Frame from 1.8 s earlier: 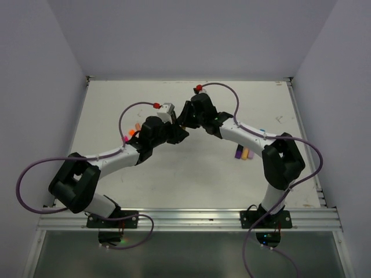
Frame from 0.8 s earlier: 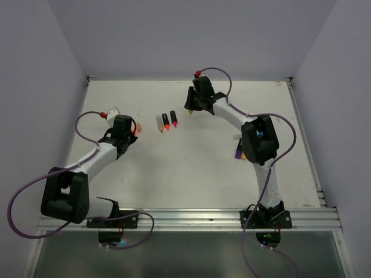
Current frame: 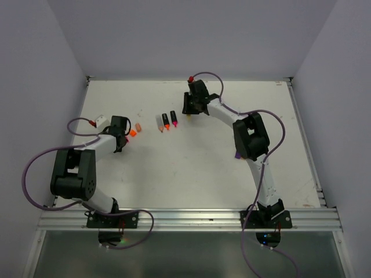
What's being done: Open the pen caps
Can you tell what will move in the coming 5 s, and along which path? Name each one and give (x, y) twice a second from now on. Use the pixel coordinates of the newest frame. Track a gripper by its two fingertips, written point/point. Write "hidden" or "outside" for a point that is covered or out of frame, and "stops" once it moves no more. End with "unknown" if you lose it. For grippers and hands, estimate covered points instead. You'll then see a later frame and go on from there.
pale yellow highlighter: (188, 112) (187, 115) (181, 115) stops
black highlighter with purple tip: hidden hidden hidden (240, 148) (240, 148) (240, 148) (239, 147) (237, 146) (226, 141) (215, 138) (211, 137)
dark purple cap: (238, 155) (238, 155) hidden (238, 155) (238, 155) (238, 155) (238, 155) (235, 154) (224, 149) (214, 145) (210, 144)
robot's left gripper: (115, 147)/(117, 145) (113, 146)/(121, 138) (109, 138)/(121, 126) (114, 129)/(128, 117) (151, 130)/(167, 123) (160, 128)/(175, 122) (160, 128)/(174, 123) (163, 130)/(178, 127) (188, 140)/(198, 142) (206, 146)/(214, 149) (209, 147)/(215, 149)
robot's right gripper: (184, 112)/(187, 112) (182, 114)/(185, 114) (176, 114)/(182, 114) (189, 114)/(199, 114) (231, 129)/(240, 131) (237, 144)/(245, 145) (236, 145)/(242, 146) (234, 144)/(239, 145) (223, 136)/(228, 137) (211, 135)/(215, 136) (209, 134)/(213, 135)

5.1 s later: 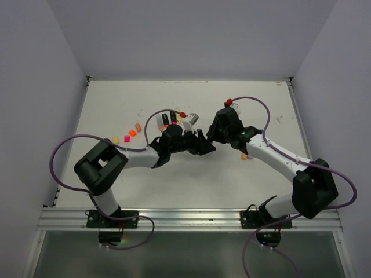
black highlighter with purple tip: (210, 137) (210, 137) (210, 131) (212, 110) (199, 113) (174, 141) (166, 143) stops
dark purple cap: (209, 144) (208, 144) (206, 144) (196, 147) (179, 144) hidden hidden hidden (148, 155) stops
robot's left gripper: (209, 147)/(215, 148) (210, 147)/(211, 148) (209, 146)/(210, 146) (201, 152)/(202, 152) (169, 144)/(170, 144) (150, 152)/(151, 152) (145, 155)/(151, 154) (142, 153)/(152, 150) (142, 144)/(153, 141) (153, 145)/(163, 143) (158, 144)/(168, 142)
robot's right gripper: (208, 134)/(212, 135) (208, 134)/(212, 135) (204, 134)/(207, 135) (215, 97)/(219, 100) (195, 110)/(199, 111) (170, 143)/(174, 142) (162, 143)/(167, 142) (163, 144)/(171, 142) (176, 131)/(185, 130) (235, 128)/(243, 130) (242, 140)/(249, 142)

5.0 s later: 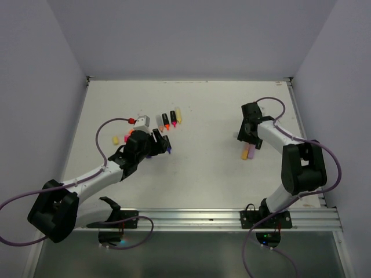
pastel orange highlighter: (246, 148) (246, 148) (241, 146) (226, 143) (212, 141) (203, 139) (202, 138) (202, 138) (199, 135) (198, 113) (199, 111)
pastel orange cap: (245, 156) (245, 156) (240, 154) (225, 151) (211, 150) (203, 148) (202, 147) (201, 146) (197, 144) (185, 139) hidden
robot's left gripper: (158, 144)/(168, 142) (158, 144)/(168, 142) (159, 144)/(169, 143) (183, 148)/(191, 151) (195, 150)/(202, 153) (201, 149)/(208, 151) (203, 152)/(206, 153) (203, 152)/(204, 152) (198, 148)/(200, 148) (190, 152)/(192, 153) (151, 144)/(153, 143)
robot's right gripper: (242, 140)/(249, 142) (243, 143)/(250, 145) (243, 144)/(246, 145) (229, 139)/(233, 139) (206, 139)/(209, 140) (200, 138)/(204, 139) (200, 138)/(203, 138) (195, 136)/(202, 138) (191, 133)/(195, 134) (202, 90)/(205, 92) (186, 119)/(190, 119)

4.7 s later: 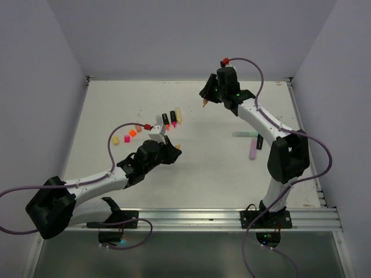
pastel orange highlighter: (208, 98) (191, 123) (178, 139) (176, 139) (173, 140) stops
pastel orange cap: (177, 149) hidden hidden hidden hidden (141, 160) (141, 160) hidden hidden hidden hidden
lilac highlighter: (253, 147) (253, 147) (253, 147) hidden hidden hidden (253, 147) (253, 147) (253, 146) (245, 144) (233, 141)
lilac cap: (253, 155) hidden hidden hidden hidden hidden (253, 155) (253, 155) (251, 154) (243, 152) (231, 149)
robot's left gripper: (178, 150)/(180, 150) (142, 153)/(144, 152) (138, 160)/(140, 160) (134, 162)/(143, 157) (134, 158)/(144, 153) (135, 151)/(146, 146) (149, 146)/(160, 143) (155, 145)/(165, 143) (155, 145)/(165, 143) (161, 144)/(171, 143) (184, 149)/(192, 151)
robot's right gripper: (201, 94)/(205, 95) (176, 134)/(180, 133) (173, 138)/(177, 138) (172, 138)/(175, 137) (169, 139)/(174, 139) (184, 128)/(192, 128) (243, 129)/(251, 133) (250, 145)/(258, 148) (250, 145)/(256, 147) (249, 143)/(253, 145) (229, 138)/(234, 139)

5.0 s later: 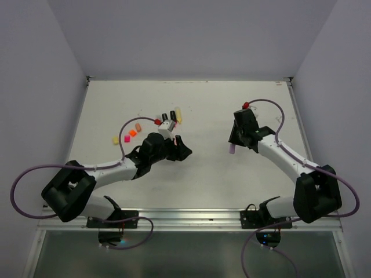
lilac highlighter: (234, 141) (214, 139) (205, 137) (204, 137) (202, 136) (195, 134) (200, 111) (194, 123) (187, 133) (183, 137) (180, 140)
lilac cap: (232, 149) (214, 148) (205, 146) (203, 145) (201, 145) (194, 143) (172, 149) hidden hidden hidden hidden
robot's left gripper: (182, 149)/(191, 151) (197, 149)/(204, 151) (202, 150)/(209, 152) (204, 149)/(208, 149) (202, 149)/(203, 149) (197, 148)/(198, 149) (175, 153)/(176, 153) (143, 157)/(145, 156) (133, 169)/(135, 168) (128, 168)/(137, 162) (125, 164)/(137, 156)
robot's right gripper: (231, 139)/(236, 140) (209, 141)/(213, 142) (203, 137)/(207, 139) (201, 138)/(205, 139) (198, 137)/(203, 138) (190, 136)/(194, 136) (191, 102)/(195, 103) (185, 124)/(189, 124) (181, 136)/(185, 136) (178, 137)/(182, 136) (177, 138)/(183, 137)

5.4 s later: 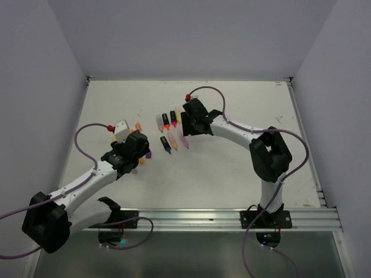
black highlighter with blue cap: hidden (260, 140) (260, 140) (260, 140) (256, 138) (224, 129) (199, 140) (189, 145) (186, 145) stops
robot's left gripper: (129, 152)/(142, 145) (142, 146)/(155, 141) (150, 148)/(163, 145) (152, 148)/(164, 145) (154, 149)/(166, 147) (171, 133)/(182, 132) (177, 133)/(187, 132) (178, 135)/(187, 133) (179, 134)/(186, 133) (183, 134)/(185, 133) (184, 133)/(186, 133)
robot's right gripper: (186, 132)/(196, 131) (247, 121)/(259, 125) (258, 135)/(268, 139) (257, 141)/(264, 144) (257, 143)/(261, 145) (223, 132)/(227, 132) (193, 146)/(197, 145) (187, 149)/(190, 148) (185, 148)/(188, 147) stops

